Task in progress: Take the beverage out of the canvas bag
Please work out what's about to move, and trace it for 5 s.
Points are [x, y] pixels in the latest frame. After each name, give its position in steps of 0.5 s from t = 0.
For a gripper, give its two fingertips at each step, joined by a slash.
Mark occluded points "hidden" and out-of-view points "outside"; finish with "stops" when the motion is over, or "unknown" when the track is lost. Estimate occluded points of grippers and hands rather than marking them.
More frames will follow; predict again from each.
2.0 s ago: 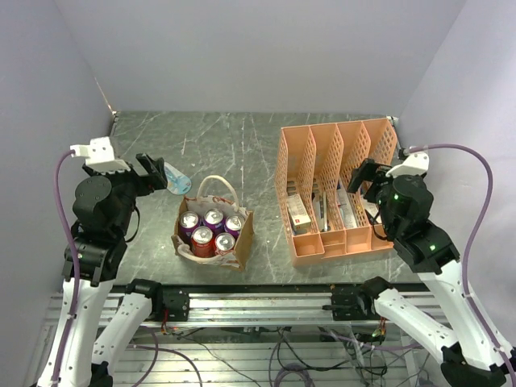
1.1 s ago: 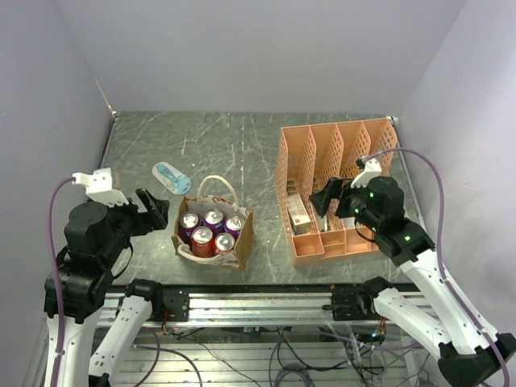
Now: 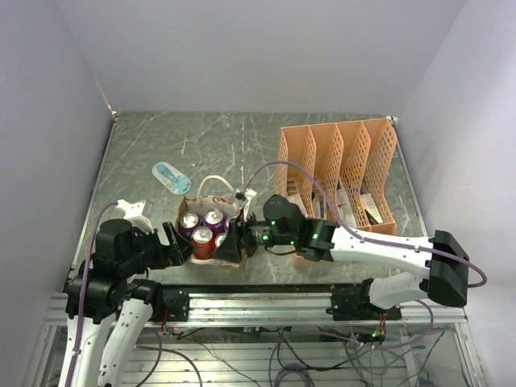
robot's left gripper: [174, 249]/[196, 246] [168, 252]/[192, 249] [169, 252]/[193, 250] [165, 255]/[190, 252] [171, 233]/[195, 231] [173, 229]/[196, 227] [187, 225]/[211, 227] [191, 232]/[216, 234] [189, 234]/[216, 233] [188, 237]/[209, 233] [189, 243]/[212, 238]
robot's right gripper: [213, 256]/[221, 248] [207, 283]/[212, 278] [218, 265]/[229, 255] [202, 270]/[208, 264] [208, 277]/[214, 271] [209, 275]/[214, 270] [209, 275]/[215, 270] [209, 275]/[215, 270] [212, 274]/[218, 269] [220, 275]/[226, 270] [222, 266]/[229, 261]

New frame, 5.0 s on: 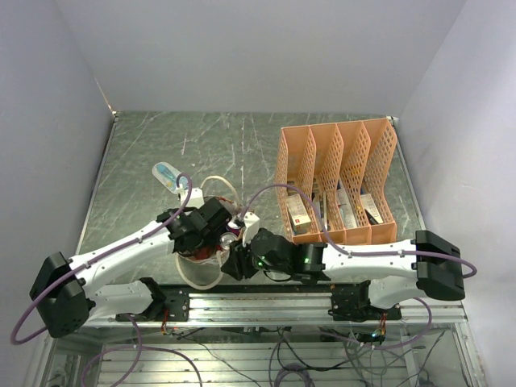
red soda can: [202, 244] [202, 244] [202, 242] [202, 234] [200, 218] [193, 202] hidden hidden [134, 196] [136, 197] [140, 199]
robot's left gripper: [189, 243]/[212, 238] [190, 242]/[212, 237] [190, 240]/[212, 236] [191, 225]/[214, 223] [190, 215]/[214, 214] [177, 196]/[203, 194] [145, 182]/[173, 178] [130, 188]/[154, 180] [119, 194]/[138, 183] [124, 196]/[142, 186] [128, 198]/[146, 188]
robot's right gripper: [222, 268]/[229, 263] [239, 250]/[253, 241] [270, 244]/[299, 233] [280, 244]/[310, 234] [269, 239]/[299, 229] [278, 246]/[306, 236] [275, 252]/[301, 239] stops

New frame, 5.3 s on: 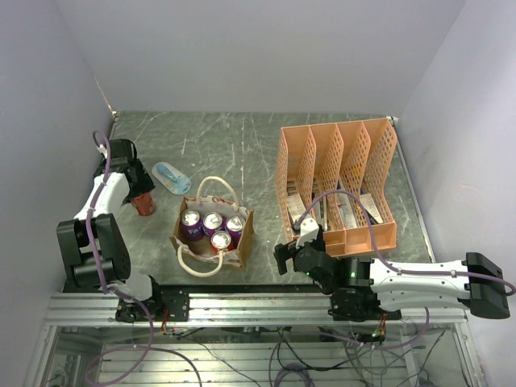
robot's left gripper: [131, 201]/[149, 191] [128, 199]/[150, 188] [131, 188]/[155, 175] [177, 214]/[199, 209] [183, 229]/[205, 226] [205, 240]/[228, 239] [210, 242]/[238, 245] [209, 245]/[235, 248] [210, 246]/[232, 248] [205, 227]/[228, 228] [173, 212]/[200, 211]

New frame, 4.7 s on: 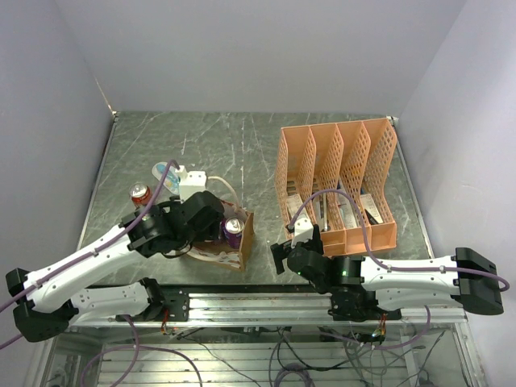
robot's left gripper: [193, 225]/[218, 226] [159, 205]/[186, 202] [144, 196]/[170, 191] [138, 214]/[161, 205] [114, 224]/[132, 208] [119, 229]/[134, 212] [120, 229]/[135, 213] [121, 232]/[137, 213] [110, 216]/[130, 193] [156, 196]/[176, 184] [209, 217]/[230, 216]

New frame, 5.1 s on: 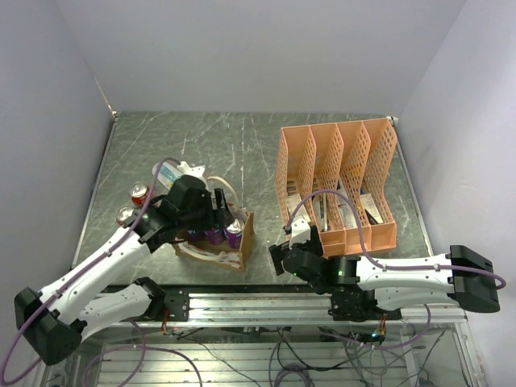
purple soda can: [234, 233] hidden hidden hidden hidden hidden hidden hidden [232, 229] [226, 224] hidden
robot's left gripper: [212, 220]/[233, 219] [215, 236]/[240, 229] [223, 234]/[250, 226] [226, 234]/[248, 223] [224, 232]/[245, 220] [224, 236]/[246, 224] [226, 234]/[246, 225] [224, 236]/[244, 227] [219, 230]/[240, 222] [207, 216]/[230, 210] [162, 208]/[186, 200]

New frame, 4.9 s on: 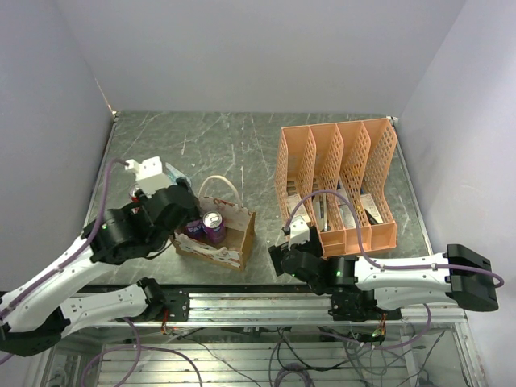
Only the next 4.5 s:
robot's left gripper: [174, 207]/[198, 200] [138, 205]/[163, 194] [140, 196]/[164, 184] [143, 203]/[164, 191] [146, 218]/[163, 204] [148, 224]/[163, 209] [147, 226]/[165, 209] [142, 208]/[162, 187] [161, 193]/[186, 183] [191, 202]/[214, 204]

